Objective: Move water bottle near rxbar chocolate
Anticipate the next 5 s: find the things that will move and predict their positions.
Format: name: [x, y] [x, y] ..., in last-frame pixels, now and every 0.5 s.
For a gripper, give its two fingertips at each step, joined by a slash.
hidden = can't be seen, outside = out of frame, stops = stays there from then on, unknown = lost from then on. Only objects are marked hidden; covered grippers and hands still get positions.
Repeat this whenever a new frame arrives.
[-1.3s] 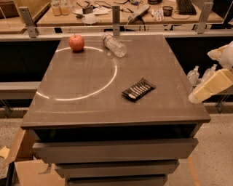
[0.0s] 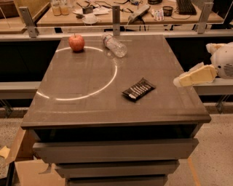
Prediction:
clear plastic water bottle: [115, 45] [115, 45] [115, 45] [115, 45] [115, 45] [115, 45] [115, 45] [114, 45] [113, 44] [117, 43] [128, 45]
robot gripper: [176, 82]/[208, 46] [161, 77]/[193, 45] [147, 70]/[179, 43] [135, 64]/[167, 41] [124, 61]/[155, 41] [116, 59]/[145, 40] [112, 56]/[139, 39] [110, 53]/[132, 39] [112, 48]/[123, 40] [118, 48]/[127, 40] [131, 50]/[139, 41]

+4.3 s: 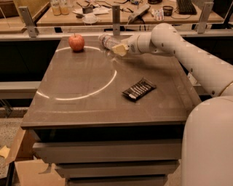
clear plastic water bottle: [113, 44] [125, 44] [135, 47] [137, 53] [137, 60] [134, 67] [133, 69] stops
robot gripper: [113, 49]/[123, 41] [126, 49]/[135, 40] [139, 53]/[147, 44] [145, 59]/[150, 48] [149, 68]/[151, 55] [146, 73]/[148, 61] [145, 76]/[147, 63] [144, 77]/[146, 63] [143, 81]/[146, 62] [148, 88]/[152, 55] [149, 89]/[153, 54]

